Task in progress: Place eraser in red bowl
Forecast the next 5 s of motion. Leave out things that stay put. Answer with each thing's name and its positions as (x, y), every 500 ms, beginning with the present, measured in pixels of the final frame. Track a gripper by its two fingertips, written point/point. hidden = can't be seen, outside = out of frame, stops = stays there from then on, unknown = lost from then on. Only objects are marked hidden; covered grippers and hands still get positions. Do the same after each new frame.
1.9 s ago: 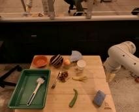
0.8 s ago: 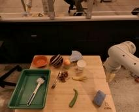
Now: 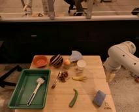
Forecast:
robot's right gripper: (108, 81)/(103, 65) (107, 81)/(103, 65) (105, 81)/(101, 65) (100, 80)/(95, 64) (92, 78)/(87, 61) (87, 77)/(83, 60) (87, 77)/(83, 60) (82, 76)/(79, 60) (76, 71)/(74, 56) (73, 68)/(71, 54) (65, 68)/(63, 54)

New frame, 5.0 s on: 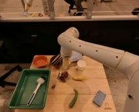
robot's right gripper: (65, 68)/(63, 54) (60, 67)/(55, 53) (59, 67)/(54, 54) (60, 68)/(55, 54) (61, 66)/(56, 53) (60, 63)/(55, 51) (58, 61)/(53, 50) (58, 60)/(52, 51) (58, 60)/(51, 52) (60, 61)/(53, 53) (62, 62)/(56, 54)

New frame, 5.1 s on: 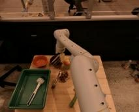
black and white striped eraser: (57, 60) (57, 60) (58, 60) (58, 60) (57, 59) (54, 57) (51, 55) (48, 55) (44, 56) (41, 57) (38, 59)
robot's right gripper: (62, 62)/(56, 54) (60, 62)/(55, 54) (58, 60)/(56, 57) (58, 58)/(57, 58) (56, 57)/(55, 56) (53, 54)/(52, 54) (50, 53)/(50, 52) (47, 52)/(47, 51) (43, 52)/(43, 51) (40, 54)/(39, 53) (36, 56)/(36, 55)

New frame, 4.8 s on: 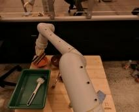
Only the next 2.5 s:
robot's right gripper: (38, 55)/(37, 55) (35, 57)/(35, 56) (36, 56)/(36, 56) (37, 57)/(36, 55) (39, 59)/(34, 54) (41, 60)/(32, 51)

